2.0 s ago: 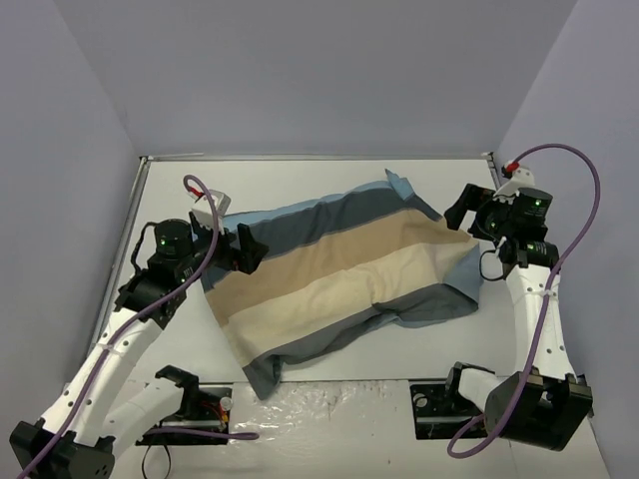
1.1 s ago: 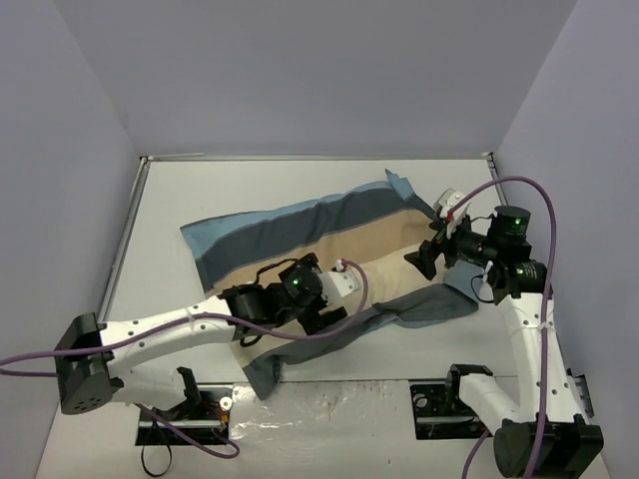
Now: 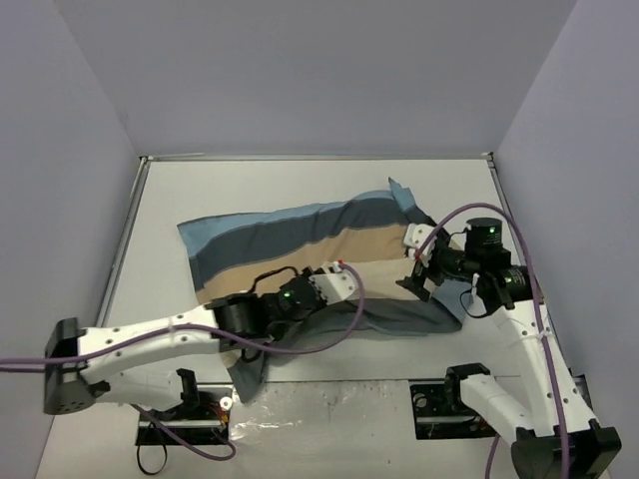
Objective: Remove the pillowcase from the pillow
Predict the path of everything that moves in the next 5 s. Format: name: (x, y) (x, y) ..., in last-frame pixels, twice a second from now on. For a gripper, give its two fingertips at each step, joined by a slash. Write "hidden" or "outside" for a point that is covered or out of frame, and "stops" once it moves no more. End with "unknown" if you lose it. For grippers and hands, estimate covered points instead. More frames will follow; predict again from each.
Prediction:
blue striped pillowcase: (319, 275) (312, 295) (309, 290) (307, 280) (310, 275) (314, 271) (325, 269) (333, 271) (304, 286) (296, 279) (308, 292)
robot's left gripper: (316, 282)/(316, 282) (286, 283)/(286, 283) (284, 276)/(284, 276) (286, 250)/(286, 250) (288, 256)/(288, 256) (260, 252)/(291, 273) (286, 286)/(303, 323) (291, 282)/(292, 283) (255, 250)/(255, 250) (300, 213)/(301, 213) (299, 178)/(329, 195)
robot's right gripper: (396, 281)/(408, 243) (384, 324)/(385, 287) (369, 322)/(371, 282) (374, 340)/(373, 302) (361, 316)/(361, 311) (372, 290)/(372, 290) (379, 276)/(379, 275) (375, 269)/(375, 269) (369, 253)/(370, 253) (378, 227)/(378, 227) (417, 193)/(446, 176)

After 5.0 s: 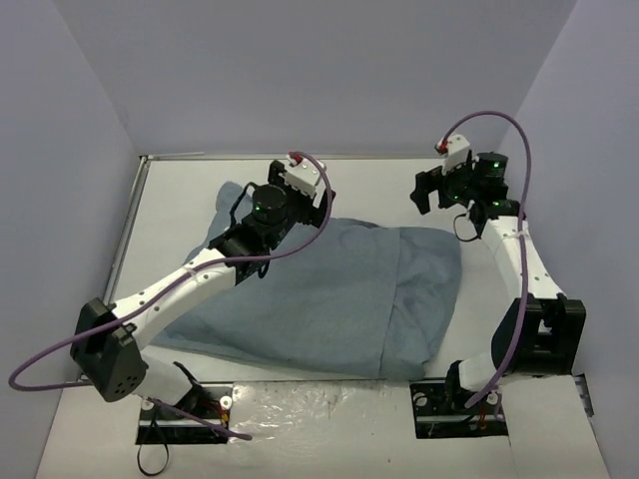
blue striped pillowcase: (308, 292) (308, 292) (308, 292) (307, 292) (307, 292) (307, 292) (308, 292) (327, 288) (332, 286) stops
robot's left gripper: (299, 180)/(329, 197) (339, 230)/(364, 249) (377, 283)/(399, 299) (380, 295)/(381, 296) (366, 293)/(368, 295) (350, 285)/(350, 285) (338, 282)/(338, 282) (325, 280)/(325, 280) (335, 281)/(340, 283) (363, 277)/(372, 283) (365, 289)/(378, 293)
robot's right gripper: (412, 195)/(441, 180) (414, 284)/(420, 249) (427, 287)/(439, 254) (427, 289)/(439, 260) (397, 300)/(401, 265) (387, 303)/(386, 275) (396, 290)/(396, 290) (427, 293)/(427, 293) (420, 300)/(420, 300) stops

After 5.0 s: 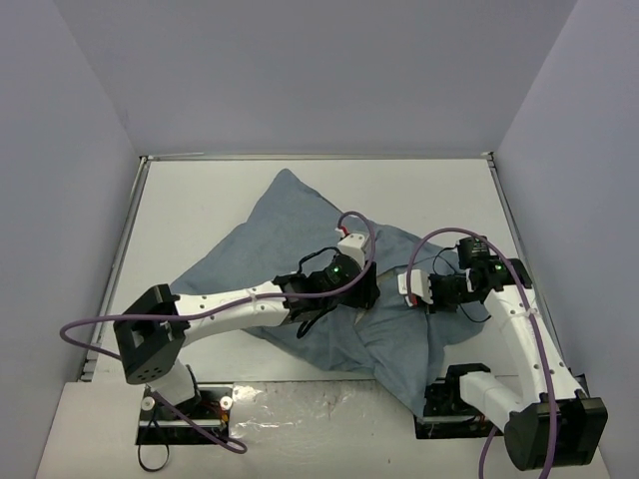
blue striped pillowcase: (334, 286) (334, 286) (336, 287) (341, 287) (326, 278) (296, 265) (306, 266) stops
cream pillow with yellow edge: (338, 285) hidden hidden hidden hidden hidden hidden hidden (313, 265) stops
robot's left gripper: (366, 289)/(378, 293) (376, 302)/(385, 303) (379, 308)/(407, 311) (393, 307)/(393, 307) (363, 290)/(363, 290) (315, 271)/(315, 271) (342, 282)/(357, 285) (350, 276)/(366, 282) (337, 265)/(354, 274) (313, 253)/(332, 260) (313, 262)/(334, 272)
robot's right gripper: (417, 304)/(417, 304) (416, 305)/(416, 305) (419, 309)/(419, 309) (424, 311)/(424, 311) (414, 304)/(414, 304) (420, 301)/(420, 301) (389, 290)/(395, 266) (369, 292)/(378, 268) (364, 286)/(364, 286) (376, 281)/(376, 281) (378, 285)/(378, 285)

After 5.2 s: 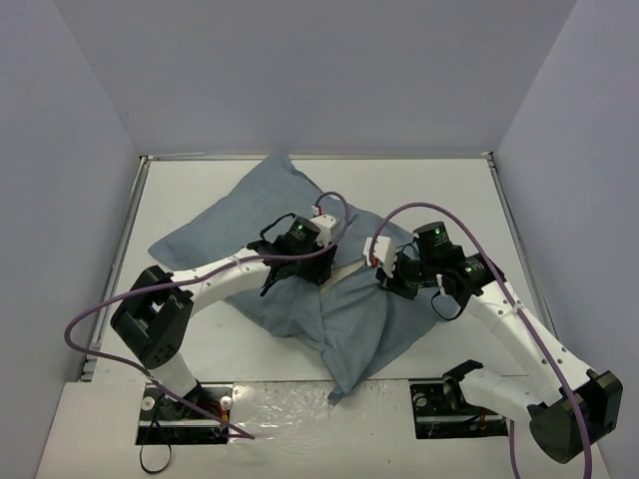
blue striped pillowcase: (305, 266) (307, 267) (308, 267) (308, 267) (308, 267) (308, 267) (308, 267) (308, 267) (309, 268) (294, 271) (272, 283)
cream pillow with yellow edge: (313, 265) (313, 265) (313, 265) (313, 265) (313, 265) (313, 265) (313, 265) (313, 265) (314, 266) (301, 268) (283, 276)
robot's left gripper: (319, 270)/(329, 275) (332, 257)/(351, 271) (362, 271)/(367, 275) (372, 303)/(375, 307) (369, 303)/(376, 310) (362, 303)/(374, 313) (364, 288)/(379, 299) (358, 273)/(377, 287) (364, 284)/(373, 290) (337, 280)/(337, 280) (307, 271)/(307, 272)
robot's right gripper: (379, 288)/(379, 288) (394, 303)/(394, 303) (395, 315)/(395, 315) (395, 315)/(390, 285) (384, 318)/(378, 295) (378, 312)/(378, 312) (384, 317)/(384, 317) (384, 322)/(384, 322) (384, 320)/(384, 320) (386, 310)/(386, 310) (385, 293)/(385, 293)

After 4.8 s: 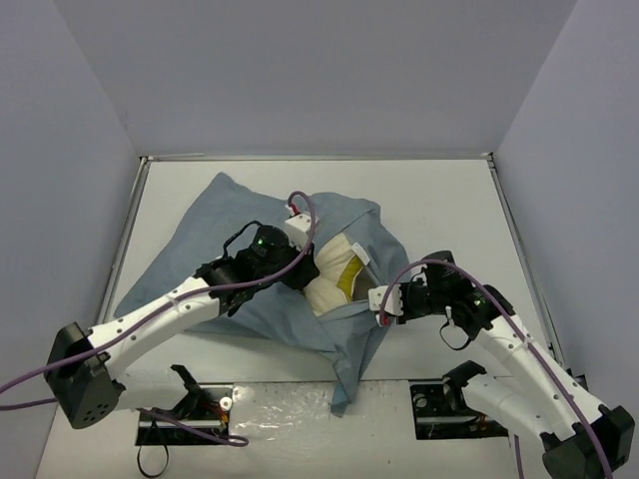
blue striped pillowcase: (277, 274) (266, 292) (268, 304) (270, 307) (272, 307) (275, 304) (275, 297) (270, 280) (264, 273) (255, 261) (243, 255)
cream pillow with yellow edge: (285, 269) (281, 283) (283, 294) (285, 297) (288, 294) (294, 286) (294, 274) (286, 254) (282, 243) (272, 228) (260, 220)
robot's left gripper: (317, 270)/(317, 270) (308, 276)/(308, 276) (324, 282)/(324, 282) (332, 281)/(332, 281) (329, 278)/(329, 278) (329, 280)/(329, 280) (326, 251)/(326, 251) (322, 217)/(322, 217) (319, 205)/(319, 205) (282, 181)/(282, 181) (247, 166)/(247, 166)
robot's right gripper: (388, 299)/(388, 299) (388, 275)/(388, 275) (375, 269)/(379, 252) (345, 263)/(360, 241) (367, 242)/(367, 242) (373, 229)/(373, 229) (377, 238)/(384, 232) (378, 277)/(388, 242) (387, 264)/(389, 260) (389, 263)/(389, 263) (367, 275)/(367, 275)

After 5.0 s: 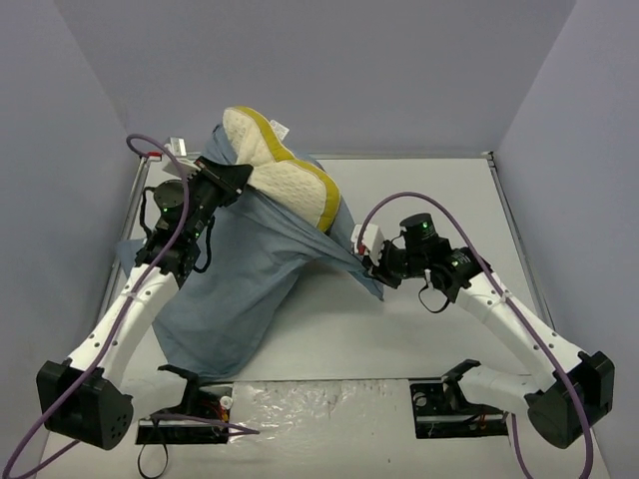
blue striped pillowcase: (242, 255) (237, 261) (258, 273) (268, 276) (283, 274) (314, 275) (327, 275) (337, 273) (366, 268) (366, 265) (353, 265)
cream pillow with yellow edge: (259, 220) (262, 222) (299, 247) (314, 254) (331, 251) (364, 247) (378, 252) (391, 252) (427, 250) (424, 255) (409, 255)
robot's left gripper: (245, 165)/(245, 165) (254, 153)/(254, 153) (332, 192)/(332, 192) (355, 210)/(355, 210) (364, 212)/(364, 212) (297, 196)/(326, 199) (240, 291)/(270, 280) (257, 277)/(257, 277) (179, 236)/(179, 236) (201, 237)/(219, 216) (274, 266)/(299, 261)
robot's right gripper: (366, 275)/(366, 275) (352, 309)/(353, 286) (384, 233)/(414, 198) (372, 241)/(404, 235) (381, 237)/(381, 237) (435, 219)/(435, 219) (443, 229)/(443, 229) (443, 234)/(443, 234) (496, 232)/(497, 232) (494, 252)/(495, 252) (477, 252)/(477, 252)

